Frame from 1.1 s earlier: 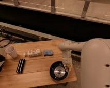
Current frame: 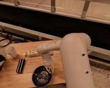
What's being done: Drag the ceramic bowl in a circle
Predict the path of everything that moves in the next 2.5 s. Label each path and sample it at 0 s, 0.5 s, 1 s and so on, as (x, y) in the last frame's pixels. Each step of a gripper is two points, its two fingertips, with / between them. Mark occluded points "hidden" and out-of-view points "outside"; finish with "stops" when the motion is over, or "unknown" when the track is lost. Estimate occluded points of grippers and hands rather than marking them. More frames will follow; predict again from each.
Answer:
dark ceramic bowl: (42, 77) (39, 75) (37, 73) (35, 71) (35, 70) (35, 70)
robot's right gripper: (52, 73)/(53, 73) (45, 71)/(45, 71) (43, 68)/(44, 68) (44, 66)/(44, 66) (43, 65)/(44, 65) (43, 64)/(44, 64)

